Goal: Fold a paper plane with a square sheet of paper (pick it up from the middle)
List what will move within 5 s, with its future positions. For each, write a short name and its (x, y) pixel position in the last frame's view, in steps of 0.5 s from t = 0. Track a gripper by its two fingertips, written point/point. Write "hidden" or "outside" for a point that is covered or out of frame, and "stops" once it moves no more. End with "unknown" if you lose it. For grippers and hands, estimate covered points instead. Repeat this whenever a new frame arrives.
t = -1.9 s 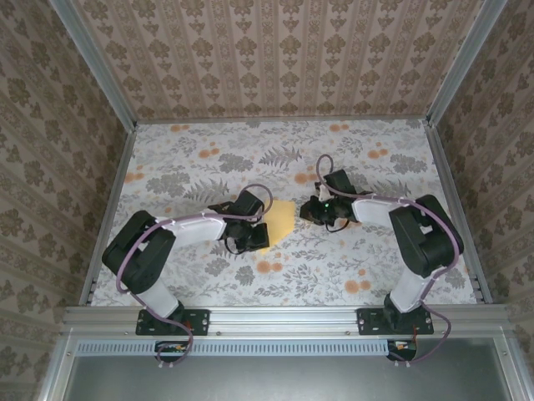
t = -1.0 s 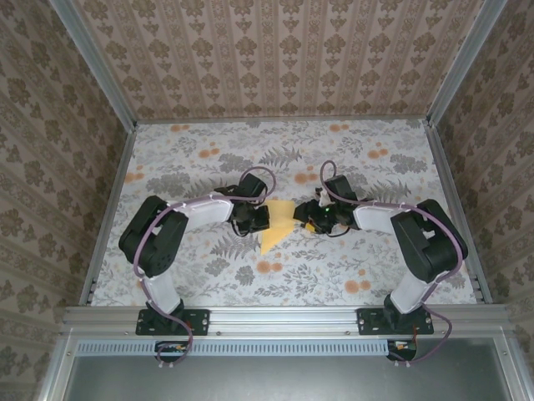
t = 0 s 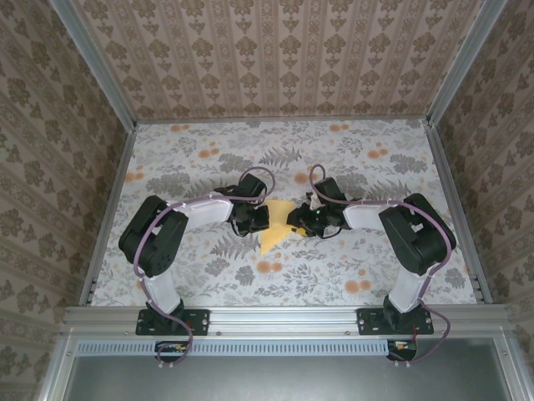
yellow folded paper: (276, 221) (280, 216) (285, 211) (288, 208) (289, 211) (290, 215) (290, 216) (290, 216) (295, 219) (296, 222) (296, 224)
robot's left gripper: (264, 228)/(264, 228) (264, 228)/(264, 228) (251, 222)/(260, 220) (234, 205)/(256, 198) (251, 212)/(278, 215) (269, 219)/(287, 231) (274, 220)/(287, 231) (278, 225)/(283, 230) (280, 229)/(282, 231) stops
robot's right gripper: (286, 225)/(292, 230) (282, 224)/(286, 227) (284, 223)/(285, 224) (294, 206)/(294, 206) (294, 214)/(295, 215) (293, 215)/(293, 216) (292, 216)/(292, 217) (290, 214)/(294, 219) (293, 199)/(306, 212) (296, 209)/(307, 218) (292, 217)/(302, 223)

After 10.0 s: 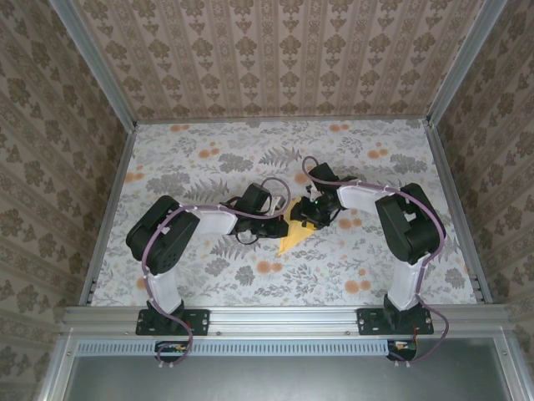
robot's right gripper: (293, 223)/(304, 228) (295, 224)/(305, 228) (297, 225)/(305, 229) (297, 225)/(305, 229) (298, 226)/(305, 229) (298, 226)/(305, 229) (298, 225)/(305, 229) (299, 226)/(305, 229) (300, 222)/(309, 227) (295, 216)/(296, 216) (294, 224)/(295, 224)

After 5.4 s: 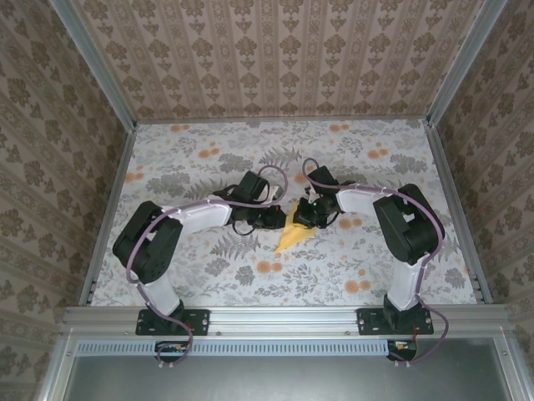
robot's left gripper: (283, 224)/(285, 224) (288, 235)/(290, 235) (287, 237)/(289, 237) (287, 238)/(288, 238) (288, 240)/(289, 240) (288, 240)/(289, 240) (288, 240)/(289, 240) (288, 240)/(289, 240) (288, 239)/(290, 239) stops
robot's right gripper: (295, 224)/(296, 224) (295, 224)/(296, 224) (295, 223)/(297, 224) (298, 223)/(300, 224) (298, 216)/(305, 219) (304, 217)/(318, 222) (305, 217)/(318, 221) (310, 219)/(319, 222) stops

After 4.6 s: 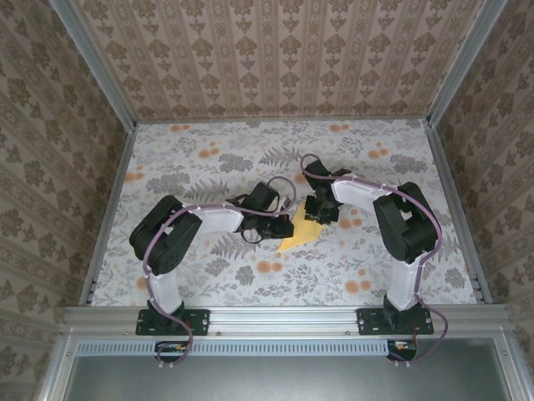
robot's right gripper: (311, 220)/(319, 222) (313, 221)/(319, 223) (311, 216)/(324, 220) (299, 216)/(303, 218) (300, 227)/(301, 227) (299, 227)/(300, 227) (298, 226)/(298, 226) (312, 216)/(313, 217) (301, 216)/(302, 216) (315, 208)/(316, 209) (311, 201)/(312, 202)

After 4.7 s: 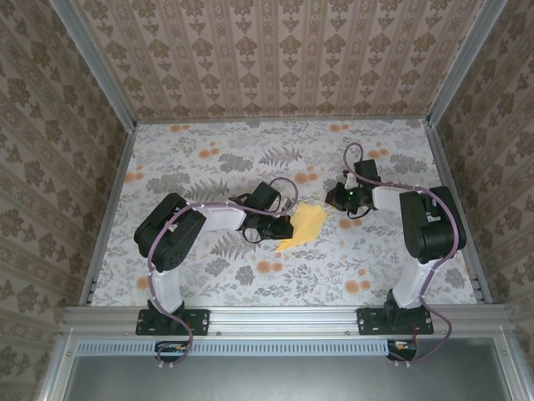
robot's left gripper: (291, 237)/(291, 237) (291, 237)/(291, 237) (290, 238)/(290, 238) (292, 238)/(294, 238) (286, 245)/(290, 244) (282, 245)/(286, 244) (284, 244)/(288, 243) (279, 247)/(284, 247) (278, 240)/(284, 241) (282, 240)/(286, 242) (283, 241)/(284, 241)
robot's right gripper: (325, 201)/(325, 202) (299, 216)/(299, 216) (300, 225)/(300, 225) (300, 225)/(300, 225) (300, 225)/(300, 225) (299, 225)/(300, 225) (299, 225)/(300, 225) (299, 224)/(300, 225) (295, 214)/(299, 216) (291, 215)/(295, 217) (292, 219)/(296, 221)

